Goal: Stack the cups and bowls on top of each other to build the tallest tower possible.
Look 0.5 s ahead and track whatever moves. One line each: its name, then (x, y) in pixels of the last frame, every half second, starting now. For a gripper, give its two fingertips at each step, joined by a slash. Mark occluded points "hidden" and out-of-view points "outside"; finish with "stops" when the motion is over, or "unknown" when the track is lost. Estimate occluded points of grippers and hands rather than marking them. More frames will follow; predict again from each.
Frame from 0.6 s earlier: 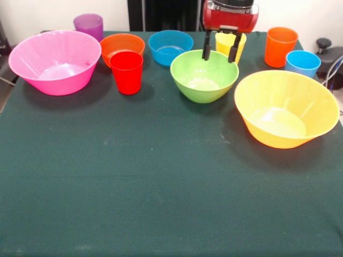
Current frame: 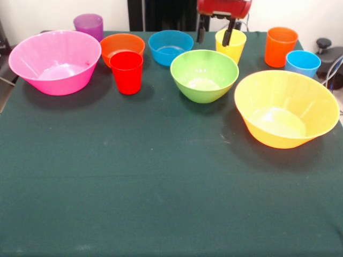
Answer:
gripper: (225, 43)/(207, 41) (222, 52)/(204, 50)

